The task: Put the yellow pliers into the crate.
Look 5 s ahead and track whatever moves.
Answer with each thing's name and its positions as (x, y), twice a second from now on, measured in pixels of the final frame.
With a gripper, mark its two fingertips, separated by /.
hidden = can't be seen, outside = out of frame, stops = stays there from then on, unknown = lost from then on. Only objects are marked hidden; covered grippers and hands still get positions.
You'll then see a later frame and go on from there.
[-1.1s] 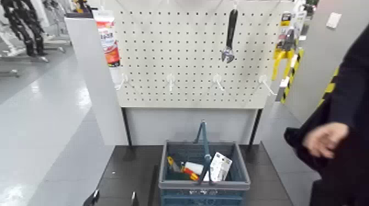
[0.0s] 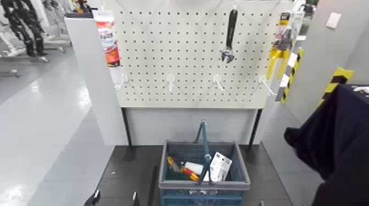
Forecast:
robot's left gripper: (100, 195)/(136, 196) (101, 194)/(136, 196) (103, 192)/(138, 194) (105, 190)/(140, 193) (109, 187)/(143, 190) (112, 184)/(147, 188) (116, 182)/(150, 186) stops
robot's right gripper: outside (280, 176)/(318, 176) (290, 143)/(325, 140) (292, 115)/(324, 110) (293, 90)/(322, 83) (291, 72)/(315, 65) (284, 59)/(305, 52) (274, 52)/(290, 44) (271, 43)/(280, 39) (274, 38)/(276, 38) (275, 34)/(277, 34)

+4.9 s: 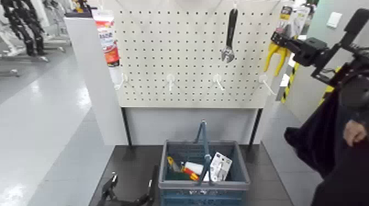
yellow pliers in packaging: (284, 40) (276, 45) (269, 51) (261, 56) (248, 86) (237, 113) (234, 129) (231, 146) (228, 151) (209, 169) (203, 174)
robot's right gripper: (274, 36)/(276, 35) (279, 27)/(280, 26) (267, 28)/(269, 27) (250, 52)/(251, 52) (237, 85)/(238, 84) (227, 109)/(228, 109) (224, 130)/(225, 129) (222, 141)/(223, 140) (221, 146)/(222, 145) (218, 151)/(227, 146) (225, 148)/(244, 140)

